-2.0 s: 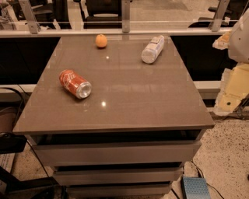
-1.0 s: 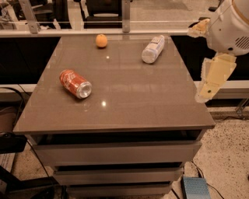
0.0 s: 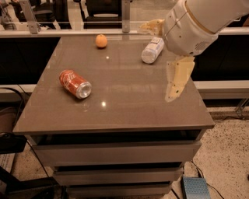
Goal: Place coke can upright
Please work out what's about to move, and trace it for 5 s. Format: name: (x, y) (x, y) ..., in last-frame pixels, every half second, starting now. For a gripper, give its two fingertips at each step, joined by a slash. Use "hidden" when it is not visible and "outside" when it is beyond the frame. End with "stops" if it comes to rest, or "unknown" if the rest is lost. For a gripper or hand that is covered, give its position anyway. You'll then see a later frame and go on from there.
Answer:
robot gripper: (138, 31)/(167, 101) (128, 35)/(163, 101) (98, 53)/(148, 103) (75, 72)/(132, 106) (66, 79)/(126, 106) (58, 80)/(122, 101) (40, 82)/(110, 91) (36, 85)/(104, 85) (36, 86)/(105, 85) (40, 85)/(105, 80) (47, 79)/(106, 71)

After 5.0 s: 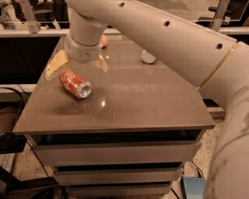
red coke can: (75, 84) (75, 84) (75, 84) (73, 86) (71, 87) (74, 78) (76, 69) (78, 61) (81, 55) (95, 67) (100, 70)
robot gripper: (47, 79)/(106, 71) (44, 86)/(98, 73) (40, 93)/(91, 75) (49, 93)/(84, 77) (58, 92)/(77, 79) (60, 82)/(79, 70) (61, 70)/(80, 60) (61, 58)/(77, 50) (66, 51)/(78, 44) (81, 65)/(89, 54) (87, 69)/(94, 57)

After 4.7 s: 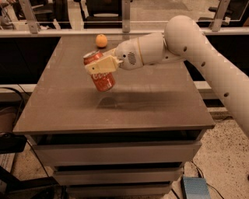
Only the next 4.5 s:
red coke can: (99, 71) (100, 70) (100, 68) (105, 70) (109, 77) (113, 83) (115, 84) stops
robot gripper: (86, 69)/(93, 58) (88, 69)/(95, 57) (89, 68)/(96, 56) (95, 71)/(101, 57) (100, 78)/(106, 64) (105, 84)/(111, 70) (108, 85)/(114, 71) (110, 88)/(116, 70) (115, 94)/(119, 67) (120, 100)/(123, 64)

